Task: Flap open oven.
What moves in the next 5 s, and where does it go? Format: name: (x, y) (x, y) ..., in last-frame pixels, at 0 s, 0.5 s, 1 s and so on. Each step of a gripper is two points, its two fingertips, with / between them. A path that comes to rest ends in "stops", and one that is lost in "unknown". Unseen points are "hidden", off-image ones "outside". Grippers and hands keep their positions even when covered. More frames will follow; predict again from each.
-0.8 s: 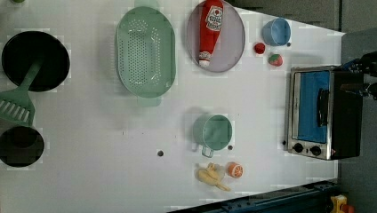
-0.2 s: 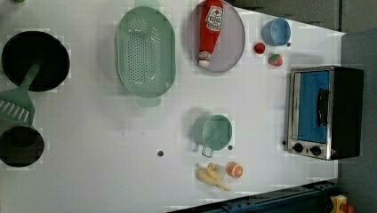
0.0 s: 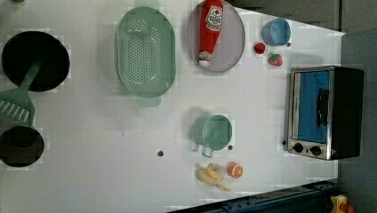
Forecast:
blue oven door with black handle: (312, 106) (312, 106) (312, 106) (312, 106) (312, 106) (312, 106) (311, 106) (307, 106) (294, 106) (281, 106) (279, 106)
black robot gripper: outside (362, 136)/(363, 140) (360, 125)/(362, 128) (351, 115)/(353, 117) (337, 107)/(340, 109) (321, 111)/(324, 113) (318, 109)/(321, 111) (311, 107)/(314, 110) (291, 106)/(294, 109) (271, 105)/(274, 108) (267, 100)/(270, 102)

